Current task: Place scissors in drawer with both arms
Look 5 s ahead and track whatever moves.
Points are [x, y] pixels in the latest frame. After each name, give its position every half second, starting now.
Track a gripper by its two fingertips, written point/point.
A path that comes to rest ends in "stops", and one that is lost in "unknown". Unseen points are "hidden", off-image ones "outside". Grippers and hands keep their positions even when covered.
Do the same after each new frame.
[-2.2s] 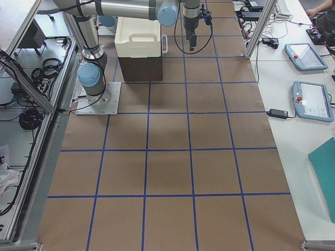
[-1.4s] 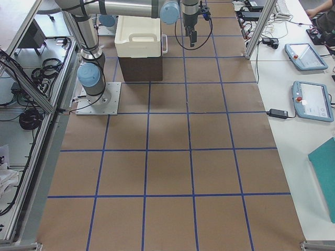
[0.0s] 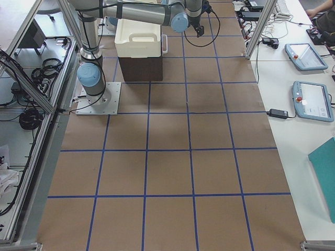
robot's left gripper: outside outside/[183, 0] [197, 2]/[187, 3] [198, 6]/[188, 6] [195, 9]/[186, 8] [194, 9]/[185, 8] [194, 10]/[185, 9] [192, 10]/[187, 10] [191, 10]/[188, 9] [192, 5]/[188, 5] outside
robot's right gripper: [189, 27]/[198, 37] [188, 26]/[197, 34] [177, 24]/[189, 31] [169, 29]/[182, 32] [169, 36]/[182, 38] [170, 40]/[182, 42] [170, 42]/[182, 44] [170, 41]/[182, 44] [170, 41]/[182, 45] [167, 43]/[179, 47] [166, 44]/[178, 48]

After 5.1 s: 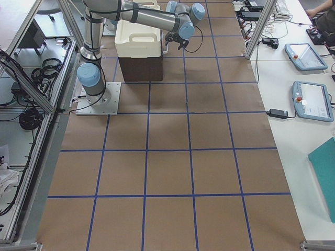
wooden drawer with white handle: [149, 47] [151, 47] [152, 47] [154, 47] [155, 47] [157, 47] [158, 47] [160, 47] stops
robot's right gripper: [166, 45]/[178, 49] [167, 46]/[178, 50] [169, 46]/[180, 50] [171, 47]/[183, 50] [172, 49]/[184, 52] [174, 49]/[186, 51] [175, 48]/[188, 50] [178, 47]/[190, 49] stops

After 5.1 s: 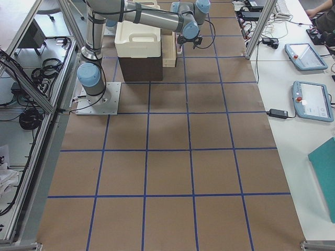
wooden drawer with white handle: [163, 47] [165, 47] [167, 47] [168, 47] stops
robot's right gripper: [180, 48]/[193, 48] [183, 47]/[196, 47] [185, 47]/[197, 47] [187, 47]/[200, 47] [189, 47]/[201, 46] [186, 45]/[199, 45] [185, 46]/[198, 46] [187, 46]/[199, 46] [188, 46]/[201, 46] [190, 45]/[202, 44] [193, 43]/[206, 42]

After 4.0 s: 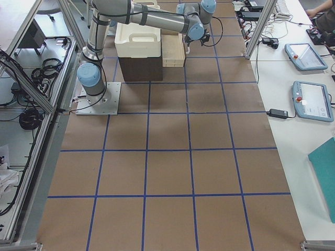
orange-handled scissors: hidden hidden hidden hidden hidden hidden hidden [175, 37] [173, 40] [173, 42] [173, 45]
robot's left gripper: outside outside outside [184, 1]/[180, 1] [185, 11]/[181, 11] [183, 21]/[178, 21] [178, 31]/[174, 31] [177, 37]/[172, 37] [175, 40]/[171, 39] [176, 40]/[170, 40] [179, 39]/[167, 38]
robot's right gripper: [188, 46]/[201, 46] [190, 45]/[202, 44] [193, 43]/[207, 42] [193, 43]/[208, 43] [193, 44]/[209, 46] [194, 40]/[210, 45] [196, 38]/[207, 48] [195, 42]/[202, 54] [193, 46]/[196, 58] [191, 44]/[194, 56] [188, 45]/[192, 55]

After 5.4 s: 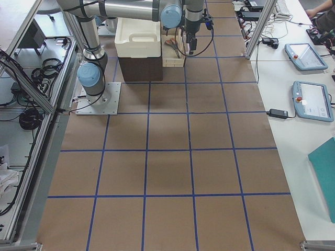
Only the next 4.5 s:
robot's left gripper: [181, 36]/[167, 36] [190, 20]/[177, 22] outside/[190, 4] outside outside outside outside outside stops
robot's right gripper: [188, 44]/[191, 54] [188, 42]/[190, 52] [186, 40]/[188, 49] [185, 37]/[187, 46] [186, 36]/[188, 45] [188, 33]/[191, 43] stops

